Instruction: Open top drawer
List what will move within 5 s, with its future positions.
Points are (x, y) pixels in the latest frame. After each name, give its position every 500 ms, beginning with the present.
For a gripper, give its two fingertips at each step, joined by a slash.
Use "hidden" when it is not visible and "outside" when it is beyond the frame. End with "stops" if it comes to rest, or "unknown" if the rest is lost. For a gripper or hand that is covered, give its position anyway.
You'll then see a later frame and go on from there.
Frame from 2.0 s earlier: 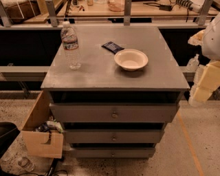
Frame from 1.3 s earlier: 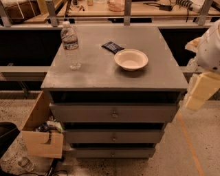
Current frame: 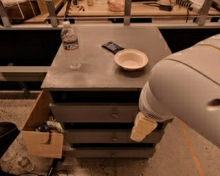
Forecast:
robot gripper: (148, 83)/(135, 139) (154, 97)/(141, 154) (158, 110)/(148, 165) (153, 109)/(147, 160) (146, 105)/(144, 151) (142, 100)/(141, 143) (139, 94)/(139, 135) (138, 97)/(138, 130) (137, 101)/(138, 125) (137, 103)/(137, 122) (137, 103)/(137, 122)

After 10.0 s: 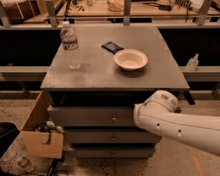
robot gripper: (136, 105)/(137, 124) (136, 105)/(137, 124) (136, 105)/(137, 124) (136, 105)/(137, 124) (136, 105)/(137, 124) (136, 105)/(137, 124) (136, 105)/(137, 124) (136, 104)/(138, 127) (136, 100)/(139, 135) (136, 97)/(140, 140) (137, 95)/(143, 139)

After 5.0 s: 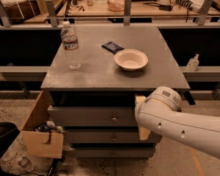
gray top drawer: (114, 109) (114, 109) (114, 109) (115, 110) (115, 111) (115, 113) stops
robot gripper: (137, 95)/(143, 139) (138, 101)/(143, 131) (140, 106)/(142, 122) (141, 109)/(142, 116) (142, 111)/(143, 116) (147, 118)/(148, 123) (151, 129)/(152, 134) (153, 125)/(154, 130) (158, 116)/(159, 121) (159, 106)/(160, 111) (157, 99)/(158, 104)

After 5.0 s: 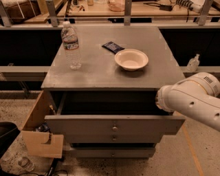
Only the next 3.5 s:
gray top drawer: (115, 114) (115, 114) (115, 114) (115, 117) (115, 120) (115, 123) (115, 127) (115, 133)
robot gripper: (157, 99)/(158, 104) (155, 100)/(156, 105) (151, 103)/(153, 108) (149, 111)/(151, 115) (147, 118)/(149, 123) (145, 126)/(148, 130) (146, 133)/(148, 137) (149, 144)/(152, 148)

